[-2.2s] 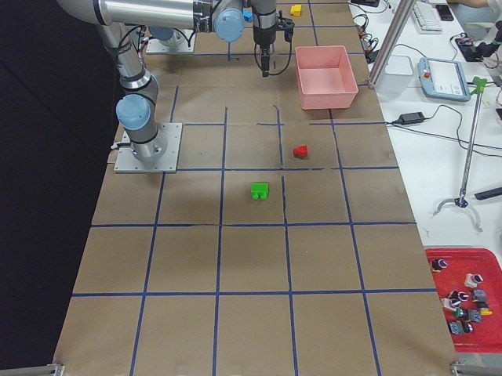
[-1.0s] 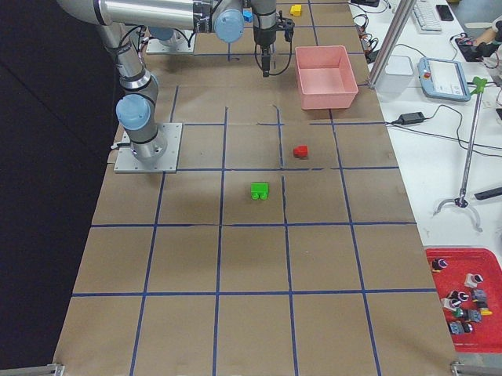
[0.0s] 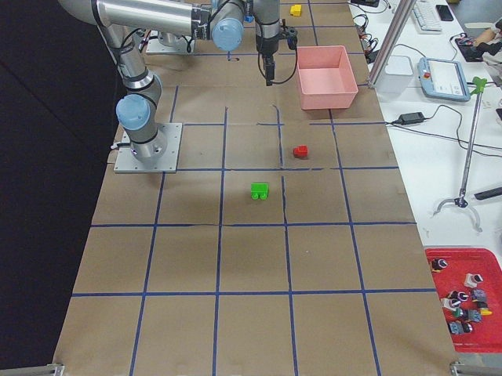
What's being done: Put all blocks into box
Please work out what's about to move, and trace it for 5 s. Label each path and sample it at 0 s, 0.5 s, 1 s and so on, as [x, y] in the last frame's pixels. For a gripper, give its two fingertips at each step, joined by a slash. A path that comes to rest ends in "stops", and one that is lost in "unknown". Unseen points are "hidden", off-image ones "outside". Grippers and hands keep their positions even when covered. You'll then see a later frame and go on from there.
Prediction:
green block: [260, 190] [260, 190] [260, 190] [260, 190] [260, 190] [260, 190] [260, 190] [260, 190] [267, 183] [294, 156] [310, 130]
robot's left gripper: outside outside outside [251, 1]/[246, 6] [252, 13]/[246, 18] [252, 16]/[245, 21] [251, 18]/[245, 22] [255, 10]/[251, 14] outside outside outside
robot's right gripper: [267, 68]/[269, 84] [271, 102]/[274, 120] [275, 139]/[276, 159] [276, 166]/[276, 186] [269, 176]/[269, 196] [264, 179]/[263, 198] [260, 182]/[260, 201] [259, 186]/[258, 201] [263, 186]/[262, 198] [294, 153]/[297, 166] [329, 90]/[334, 102]

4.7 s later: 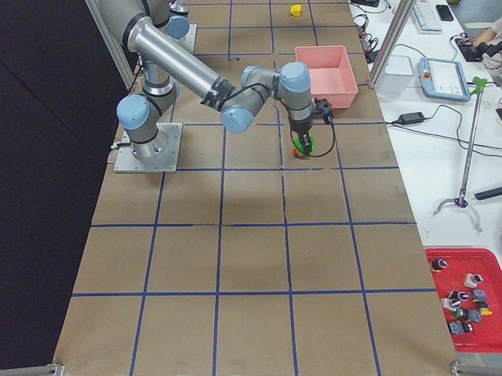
green block: [304, 145] [314, 120] [323, 95] [330, 79] [331, 80] hidden hidden hidden [331, 80] stops
red block: [300, 151] [300, 151] [300, 151] [300, 151] [300, 151] [300, 151] [300, 151] [300, 151] [300, 151] [305, 148] [312, 142]
blue block: hidden hidden hidden hidden [308, 23] [314, 47] [316, 65] [315, 69] [313, 74] hidden hidden
robot's left gripper: outside outside outside/[312, 2] [310, 6]/[313, 12] [314, 30]/[319, 36] [320, 57]/[325, 64] [321, 56]/[329, 65] [320, 24]/[328, 33] outside/[310, 4] outside outside
robot's right gripper: [313, 124]/[318, 137] [335, 72]/[339, 83] [334, 57]/[336, 69] [333, 52]/[335, 70] [341, 72]/[345, 90] [338, 119]/[344, 135] [311, 140]/[315, 156] [302, 142]/[305, 158] [299, 144]/[303, 160] [300, 150]/[301, 156] [312, 139]/[314, 145]

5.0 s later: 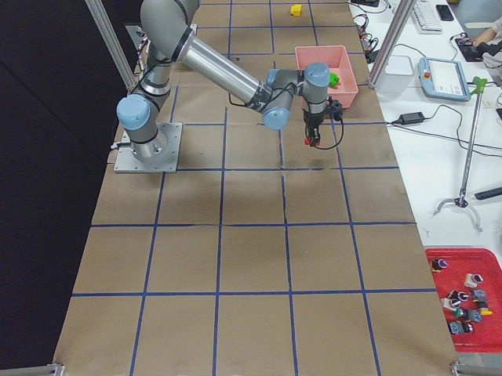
red block: [312, 141] [328, 100] [336, 72] [329, 73] [323, 78] [318, 86] stops
robot's left gripper: outside outside outside [301, 5]/[287, 6] [301, 10]/[287, 11] [299, 13]/[285, 14] [299, 13]/[286, 14] [299, 12]/[290, 13] [302, 1]/[292, 2] outside outside
robot's right gripper: [314, 137]/[316, 143] [337, 88]/[339, 94] [337, 66]/[338, 72] [332, 61]/[332, 68] [331, 56]/[331, 71] [325, 47]/[329, 61] [290, 44]/[293, 58] [259, 62]/[260, 77] [264, 58]/[265, 73] [265, 59]/[267, 74] [272, 59]/[274, 74]

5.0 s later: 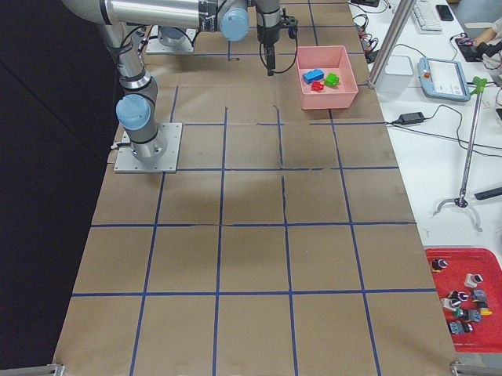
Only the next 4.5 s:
yellow block: hidden [315, 2] [316, 27] [316, 53] [317, 71] stops
robot's left gripper: outside [316, 8]/[315, 13] [317, 42]/[320, 48] [318, 56]/[321, 63] [319, 36]/[325, 45] [304, 0]/[308, 8] outside outside stops

